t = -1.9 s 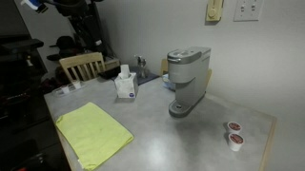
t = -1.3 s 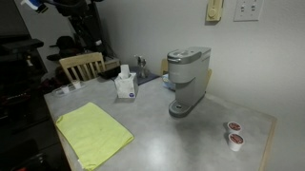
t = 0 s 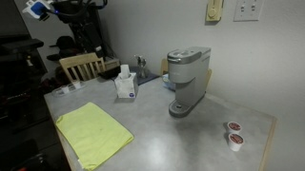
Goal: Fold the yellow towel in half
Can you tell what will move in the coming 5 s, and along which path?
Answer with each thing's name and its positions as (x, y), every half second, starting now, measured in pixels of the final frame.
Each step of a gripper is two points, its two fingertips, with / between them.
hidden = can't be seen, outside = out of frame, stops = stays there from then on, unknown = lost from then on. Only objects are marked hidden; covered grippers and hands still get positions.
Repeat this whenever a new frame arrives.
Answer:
gripper: (102, 56)/(91, 52) (105, 71)/(95, 66) (108, 90)/(99, 83) (112, 98)/(102, 90) (112, 98)/(103, 90) (115, 120)/(107, 106) (113, 139)/(104, 120) (111, 138)/(104, 119) (110, 147)/(101, 127) (113, 150)/(97, 132) (113, 146)/(100, 128)

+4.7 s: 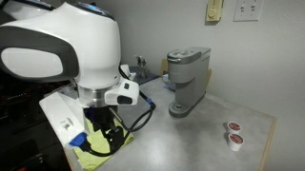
gripper: (114, 149)/(98, 131) (110, 146)/(99, 127) (110, 151)/(99, 133) (114, 152)/(103, 134) (113, 154)/(101, 137) (114, 160)/(100, 143) (113, 160)/(98, 144) (112, 161)/(97, 145) (112, 164)/(98, 148) (112, 162)/(102, 151) (112, 161)/(102, 150)

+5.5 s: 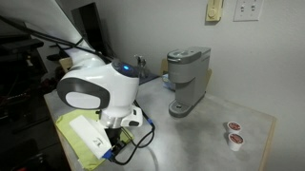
yellow towel: (93, 135) (93, 135) (93, 135) (94, 131) (95, 127) (92, 124) (92, 123) (91, 122) (90, 120) (88, 118) (89, 120)
gripper: (111, 155)/(101, 145) (108, 153)/(103, 148) (106, 151)/(105, 150) (111, 141)/(110, 140) (115, 128)/(115, 127) (108, 119)/(107, 118) (98, 112)/(97, 111) (89, 109)/(89, 108) (82, 105)/(81, 105) (78, 103)/(76, 102) (81, 106)/(71, 100)

